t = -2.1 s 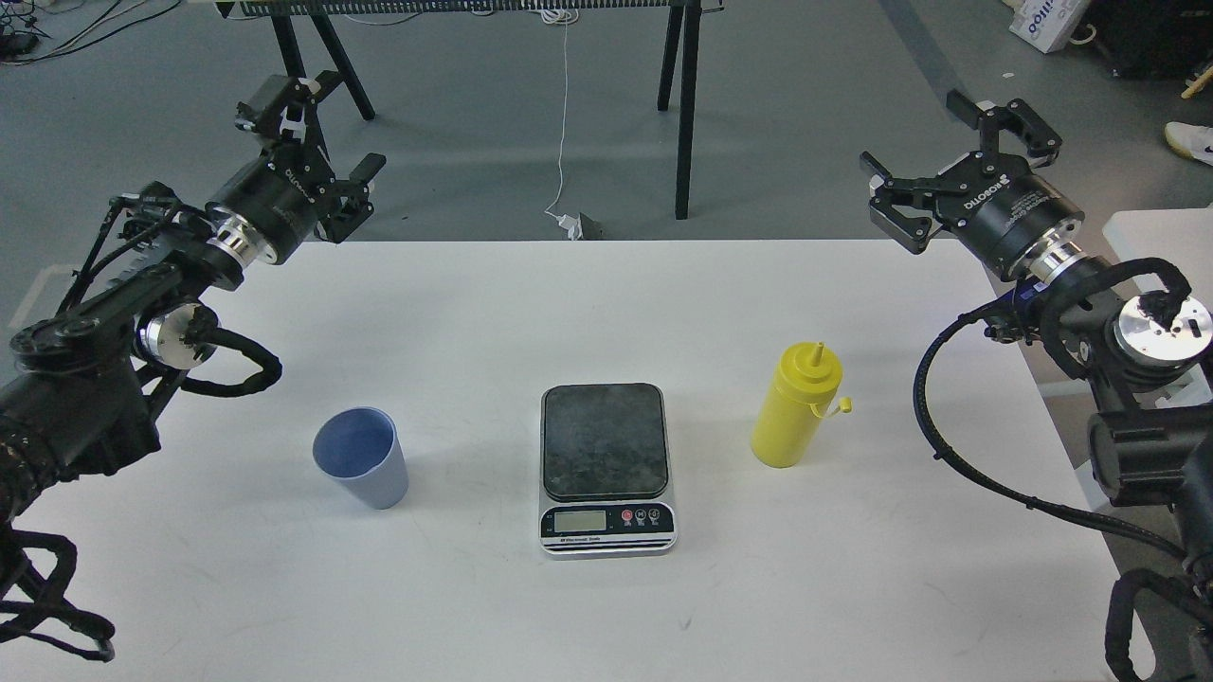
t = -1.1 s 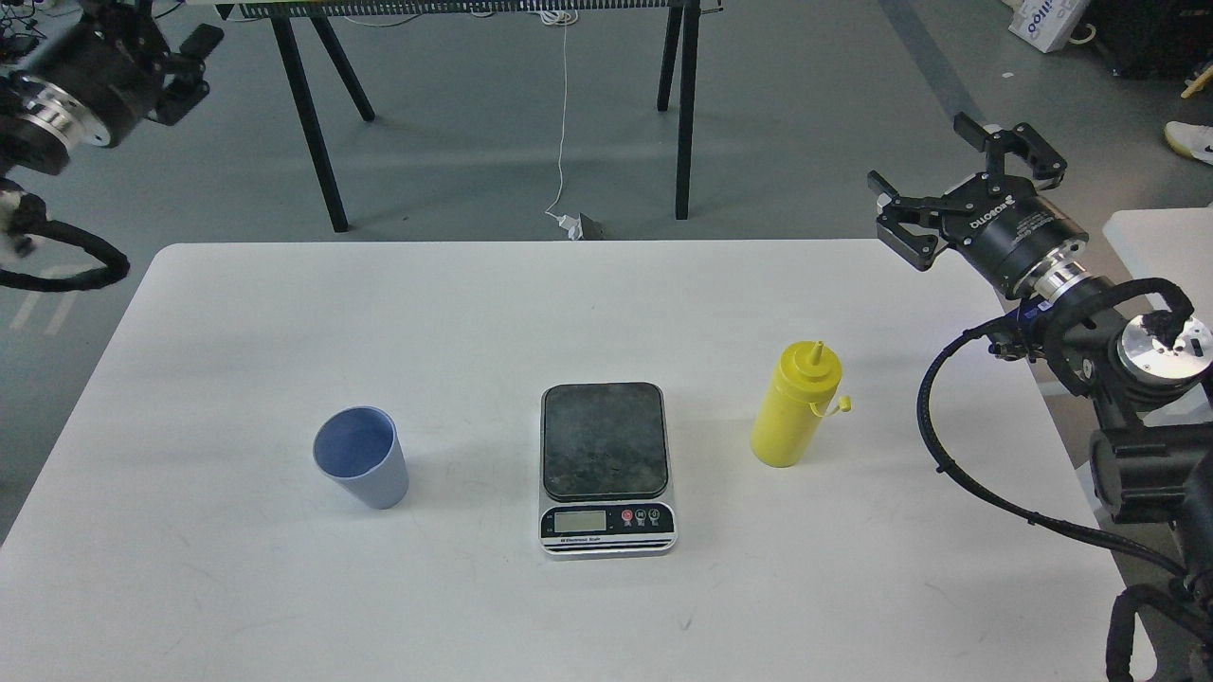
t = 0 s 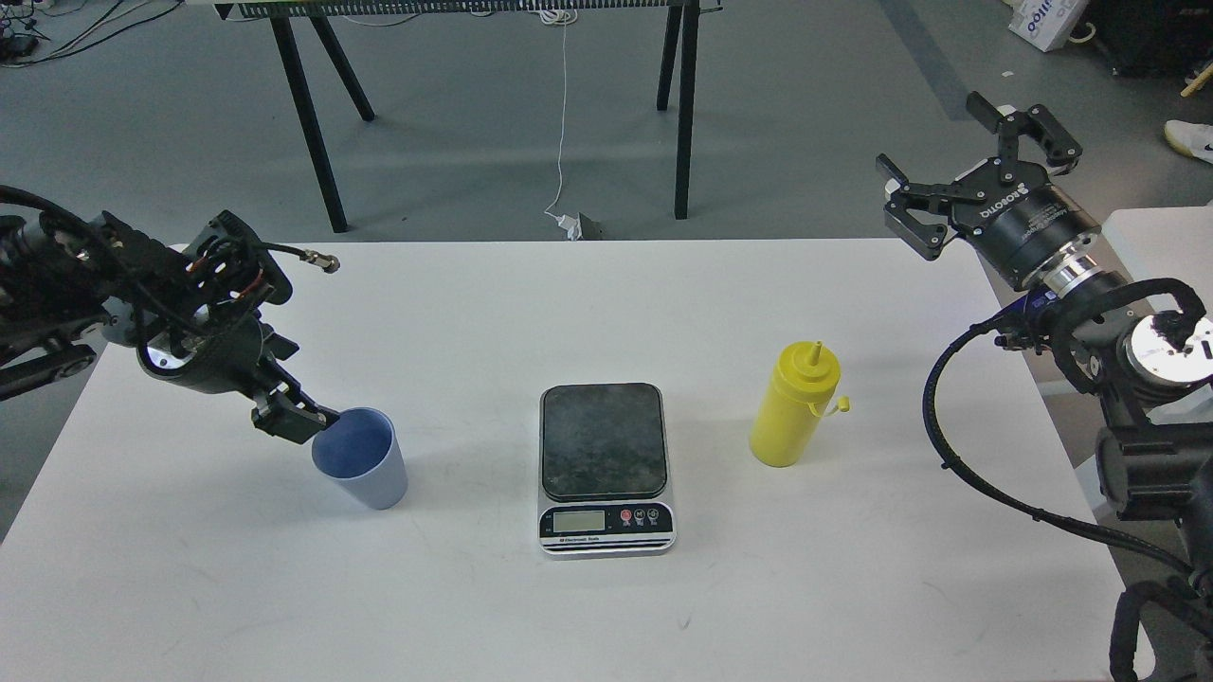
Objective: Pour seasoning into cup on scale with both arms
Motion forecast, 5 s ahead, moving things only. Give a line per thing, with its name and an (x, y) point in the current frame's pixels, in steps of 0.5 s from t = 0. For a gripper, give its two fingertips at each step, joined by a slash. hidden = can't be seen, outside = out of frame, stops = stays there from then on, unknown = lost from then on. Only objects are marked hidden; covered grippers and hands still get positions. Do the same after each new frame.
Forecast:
blue plastic cup: (362, 458) (362, 458) (362, 458) (362, 458) (447, 423) (565, 373) (614, 402) (606, 423) (600, 421) (611, 418) (618, 417)
robot's left gripper: (333, 420)/(297, 355) (361, 454)/(326, 394) (355, 460)/(324, 413) (360, 438)/(360, 438) (365, 413)/(365, 413) (550, 278)/(550, 278) (604, 388)/(604, 387) (599, 395)/(597, 393) (590, 404)/(586, 400) (600, 417)/(569, 384) (586, 335)/(536, 304)
robot's right gripper: (972, 97)/(888, 152) (970, 101)/(886, 156) (973, 100)/(889, 155) (981, 108)/(896, 162) (983, 99)/(898, 154) outside/(922, 33) outside/(945, 19) outside/(953, 29) outside/(957, 36) (1053, 0)/(958, 52) (1017, 1)/(927, 59)

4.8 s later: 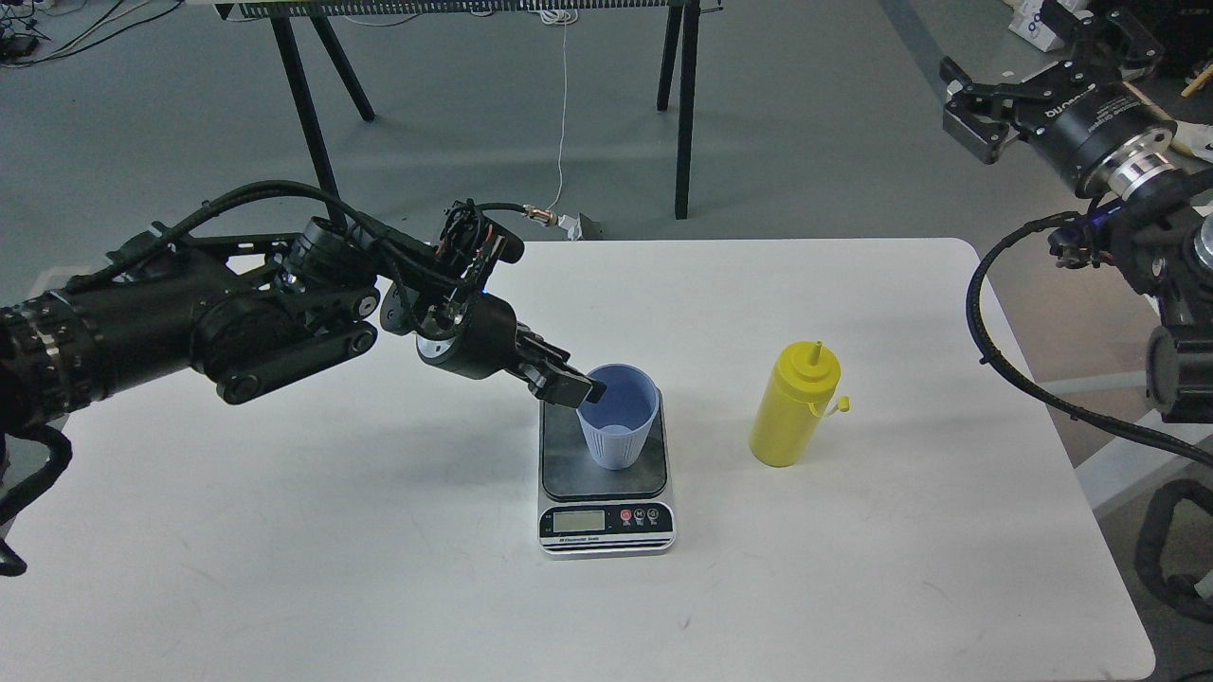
yellow squeeze bottle: (796, 405) (796, 405) (796, 405) (796, 405) (796, 405) (797, 402) (799, 399) (800, 393) (811, 313) (741, 238) (702, 207)
robot's left gripper: (603, 408)/(559, 365) (515, 147)/(464, 160) (378, 6)/(364, 76) (401, 39)/(393, 108) (399, 55)/(390, 123) (403, 70)/(394, 137) (395, 74)/(386, 141) (392, 77)/(384, 144) (393, 78)/(385, 144) (398, 77)/(389, 144) (418, 75)/(412, 143)
robot's right gripper: (1049, 3)/(954, 55) outside (1211, 110)/(1122, 116) (1019, 387)/(949, 416) (885, 435)/(825, 468) (835, 425)/(779, 462) (821, 403)/(770, 437) (795, 411)/(788, 416) (815, 330)/(814, 331) (751, 230)/(751, 232) (728, 141)/(729, 142)

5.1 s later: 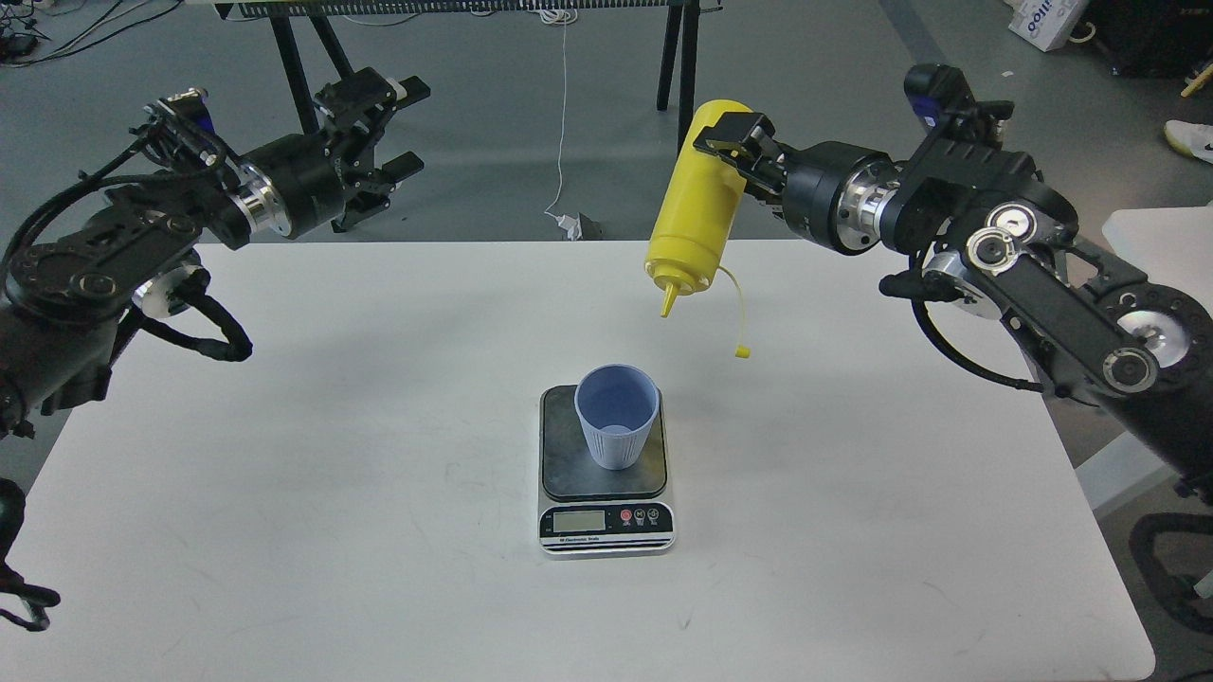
yellow squeeze bottle: (697, 201) (676, 235) (658, 267) (658, 278) (658, 141) (820, 155) (913, 253) (871, 374) (853, 400) stops
robot's left gripper: (426, 93)/(420, 160) (441, 151)/(434, 213) (426, 160)/(419, 222) (431, 167)/(423, 228) (423, 174)/(415, 236) (356, 141)/(350, 204) (370, 146)/(363, 208) (385, 149)/(378, 211) stops
robot's right gripper: (717, 152)/(718, 154) (712, 180)/(713, 181) (669, 221)/(671, 222) (669, 230)/(671, 231) (686, 116)/(686, 118) outside/(875, 1) (906, 303)/(903, 304) (857, 392)/(845, 398) (871, 407)/(824, 436) (895, 417)/(835, 456) (1055, 318)/(978, 372)

